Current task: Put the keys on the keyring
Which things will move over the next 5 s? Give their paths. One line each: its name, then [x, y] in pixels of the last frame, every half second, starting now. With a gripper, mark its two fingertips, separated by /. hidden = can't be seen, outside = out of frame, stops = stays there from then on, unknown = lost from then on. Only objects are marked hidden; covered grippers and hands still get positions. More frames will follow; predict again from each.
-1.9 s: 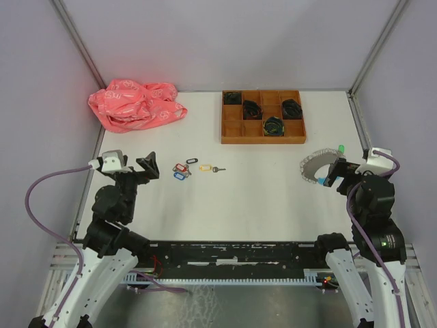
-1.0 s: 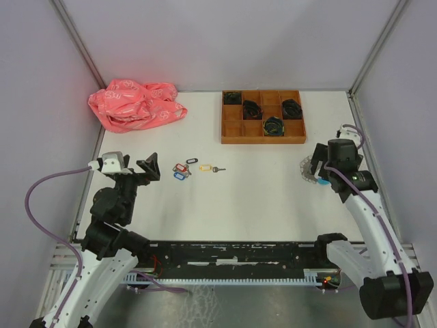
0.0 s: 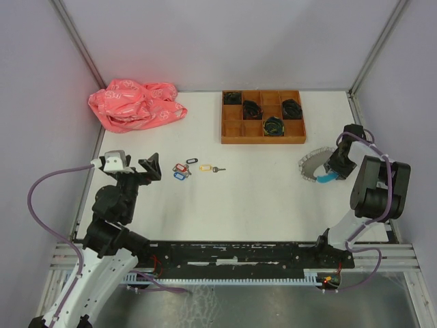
large metal keyring with blue handle: [321, 165] [313, 172] [294, 183] [277, 191] [277, 191] [271, 194] [261, 195] [257, 198] [256, 201] stops
robot's left gripper: [131, 155]/[155, 152] [135, 154]/[159, 153] [152, 153]/[175, 156] [176, 162]/[195, 164] [185, 171]/[202, 171] [195, 175]/[210, 175] [207, 179]/[221, 177] [211, 181]/[224, 180] [208, 186]/[221, 184] stops
robot's right gripper: [329, 172]/[338, 179] [328, 177]/[334, 181] [303, 185]/[309, 187] [287, 190]/[296, 190] [285, 189]/[297, 190] [284, 189]/[291, 188] [270, 185]/[276, 182] [260, 182]/[265, 178] [265, 193]/[274, 184] [248, 184]/[253, 180] [236, 186]/[241, 182]

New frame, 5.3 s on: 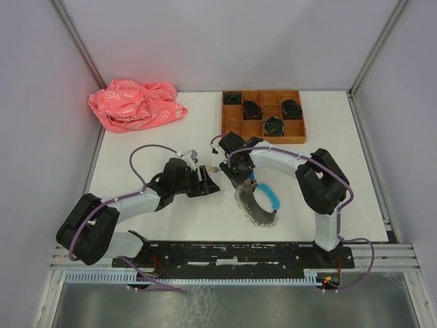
large metal keyring with blue handle: [257, 202] [259, 204] [254, 200] [247, 194] [245, 193] [245, 194] [243, 194] [242, 194] [242, 195] [240, 195] [237, 193]
robot's left gripper: [208, 191]/[219, 189] [208, 190]/[219, 189] [207, 186]/[218, 184] [207, 166]/[218, 167] [209, 162]/[219, 167] [220, 166]/[228, 179] [232, 169]/[234, 180] [235, 178]/[235, 182] [236, 180]/[236, 181] [235, 180]/[235, 180] [231, 180]/[231, 180]
robot's right gripper: [237, 186]/[241, 183] [243, 186]/[244, 185] [240, 177]/[240, 177] [235, 171]/[235, 171] [237, 171]/[237, 171] [239, 173]/[239, 173] [237, 176]/[237, 176] [236, 177]/[236, 177] [236, 178]/[236, 178] [234, 179]/[236, 175] [242, 171]/[247, 163]

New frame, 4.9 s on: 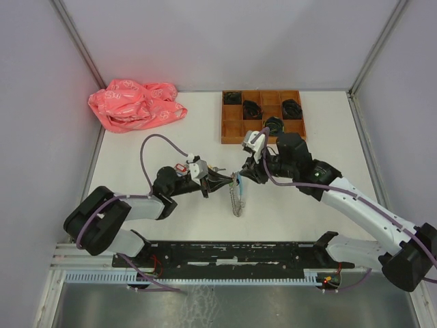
large metal keyring with blue handle: [237, 194] [236, 192] [236, 191] [235, 190] [236, 191] [235, 191] [244, 198] [249, 201] [247, 200] [239, 195] [238, 196]
robot's right gripper: [241, 172]/[243, 167] [240, 178]/[244, 167] [235, 177]/[237, 169] [234, 180]/[234, 176] [233, 178]/[233, 178] [235, 177]/[235, 177] [239, 180]/[239, 180] [241, 184]/[241, 184] [241, 183]/[241, 183] [239, 178]/[239, 178] [239, 178]/[239, 178]

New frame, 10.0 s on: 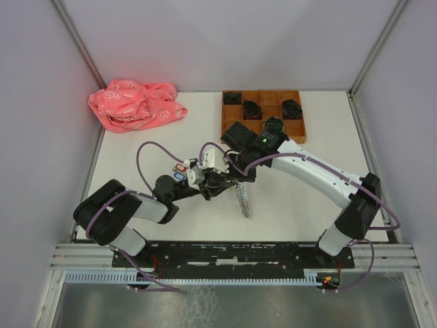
robot's left gripper: [234, 178]/[235, 182] [235, 180]/[236, 182] [236, 182]/[236, 182] [234, 181]/[234, 181] [234, 181]/[234, 181] [234, 181]/[234, 181] [234, 182]/[234, 182] [234, 182]/[234, 182] [234, 182]/[234, 182] [235, 182]/[235, 182] [223, 169]/[225, 174]
robot's right gripper: [240, 180]/[240, 180] [239, 181]/[239, 181] [241, 185]/[241, 183] [249, 181]/[250, 175] [241, 182]/[241, 176] [238, 184]/[238, 180] [237, 184]/[237, 180] [237, 183]/[237, 179] [236, 182]/[236, 179] [236, 181]/[236, 181] [243, 174]/[243, 174]

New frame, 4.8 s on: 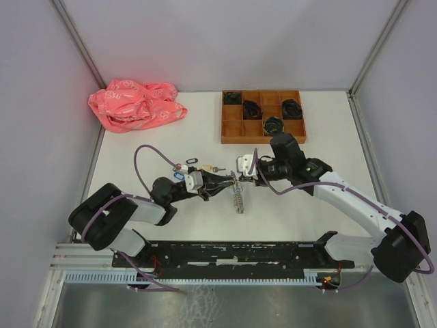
large metal keyring with blue handle: [238, 193] [242, 186] [245, 184] [247, 189] [251, 193] [252, 195] [252, 195] [253, 196] stops
key with red tag: [180, 168] hidden hidden hidden [180, 168] [180, 168] [180, 169] [177, 177] [173, 189] [173, 196] [184, 195]
robot's left gripper: [232, 178]/[233, 182] [209, 151]/[216, 157] [181, 162]/[196, 163] [177, 171]/[189, 168] [174, 170]/[182, 167] [173, 164]/[179, 162] [174, 163]/[176, 163] [172, 164]/[172, 164] [163, 173]/[163, 173] [180, 195]/[180, 195] [199, 191]/[201, 190]
robot's right gripper: [239, 179]/[239, 179] [245, 170]/[245, 170] [247, 170]/[247, 170] [246, 173]/[246, 173] [247, 175]/[247, 175] [247, 177]/[247, 177] [247, 177]/[247, 177] [246, 178]/[246, 178] [246, 179]/[246, 179] stops

